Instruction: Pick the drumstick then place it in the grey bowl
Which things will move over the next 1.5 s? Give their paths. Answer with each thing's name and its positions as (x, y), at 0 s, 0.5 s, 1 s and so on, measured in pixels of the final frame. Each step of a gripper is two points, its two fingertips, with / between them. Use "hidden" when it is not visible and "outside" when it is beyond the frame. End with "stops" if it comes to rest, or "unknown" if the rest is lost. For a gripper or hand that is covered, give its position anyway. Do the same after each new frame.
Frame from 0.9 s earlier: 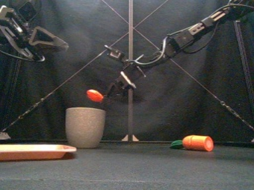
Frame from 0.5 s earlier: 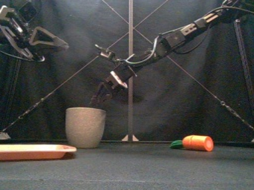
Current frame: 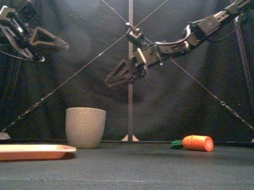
left gripper: (68, 46)/(68, 48) (70, 48)/(69, 50) (71, 49)/(70, 52) (71, 50)/(70, 53)
right gripper: (105, 82)/(109, 86) (147, 50)/(146, 58) (173, 41)/(169, 50) (183, 38)/(179, 46)

